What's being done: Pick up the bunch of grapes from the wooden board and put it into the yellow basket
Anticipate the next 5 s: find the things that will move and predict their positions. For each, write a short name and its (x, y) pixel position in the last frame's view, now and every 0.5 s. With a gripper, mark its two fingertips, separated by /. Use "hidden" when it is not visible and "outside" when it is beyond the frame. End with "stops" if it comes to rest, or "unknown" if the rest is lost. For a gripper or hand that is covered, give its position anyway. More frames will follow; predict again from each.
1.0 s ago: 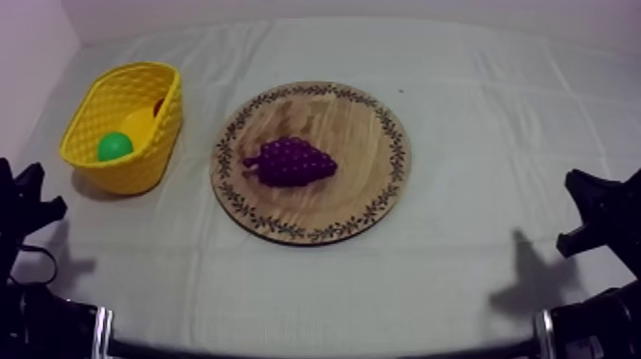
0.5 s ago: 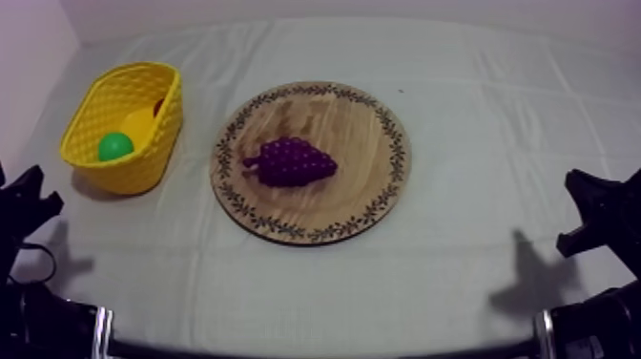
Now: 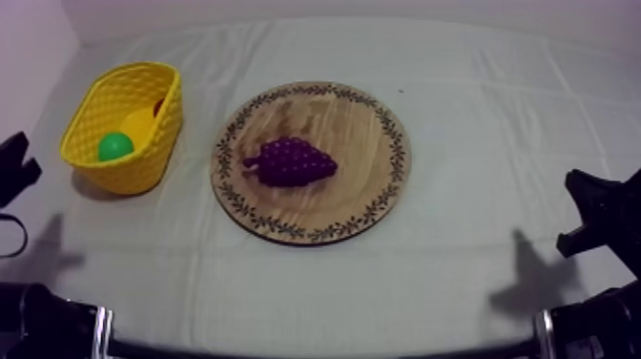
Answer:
robot's left gripper: (27, 140)/(27, 140) (18, 71)/(18, 71) outside outside outside (234, 25)/(235, 27) (204, 20)/(238, 66) (212, 55)/(246, 115) (228, 106)/(253, 167) (257, 127)/(278, 186) (272, 136)/(293, 191)

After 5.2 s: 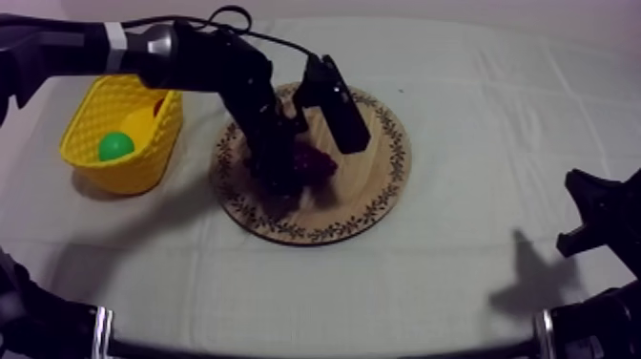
purple bunch of grapes: (291, 162) (291, 162) (285, 148) (213, 106) (141, 64) (127, 81) (127, 105) (137, 124) stops
robot's left gripper: (276, 140)/(297, 193) (282, 148)/(298, 185) (272, 138)/(289, 174) (207, 92)/(231, 124) (131, 65)/(162, 83) (114, 93)/(146, 102) (102, 95)/(149, 105) (78, 66)/(132, 66) (55, 44)/(72, 40) (44, 106)/(44, 106) (59, 167)/(59, 167)

